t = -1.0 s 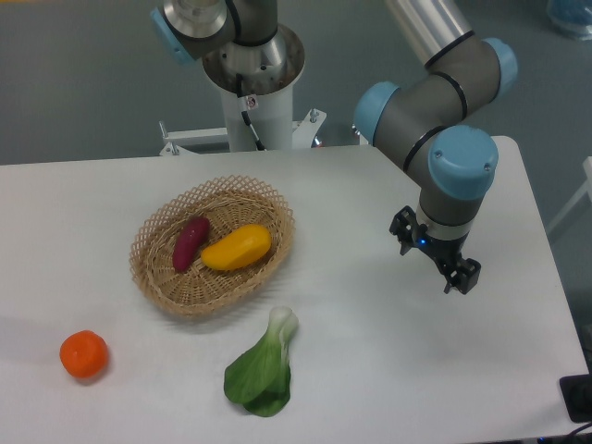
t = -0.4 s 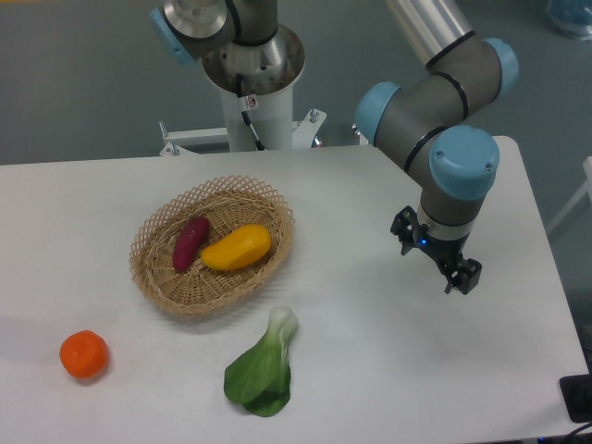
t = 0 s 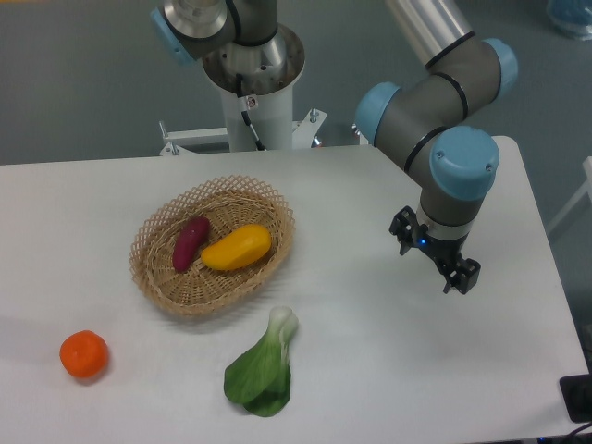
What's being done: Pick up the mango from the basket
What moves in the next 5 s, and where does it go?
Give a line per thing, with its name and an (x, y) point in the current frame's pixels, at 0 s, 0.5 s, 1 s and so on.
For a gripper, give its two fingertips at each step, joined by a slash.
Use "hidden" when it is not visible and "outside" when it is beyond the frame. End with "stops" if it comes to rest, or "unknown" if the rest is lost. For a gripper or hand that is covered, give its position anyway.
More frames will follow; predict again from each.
gripper: (448, 287)/(407, 252) (428, 290)/(386, 256) (346, 282)/(309, 247) (306, 275)/(272, 240) (286, 266)/(254, 231) (264, 263)/(231, 230) (259, 263)/(227, 230) (256, 262)/(224, 230) (254, 261)/(224, 230) (248, 256)/(233, 241) (252, 251)/(239, 239)

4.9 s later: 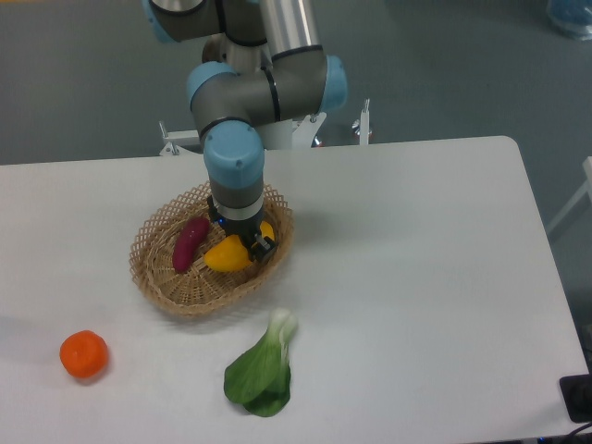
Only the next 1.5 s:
yellow mango: (240, 247) (250, 254) (310, 273) (353, 282)
gripper: (250, 252)/(237, 240) (266, 259)/(251, 247) (323, 275)/(305, 264) (372, 281)/(353, 271)

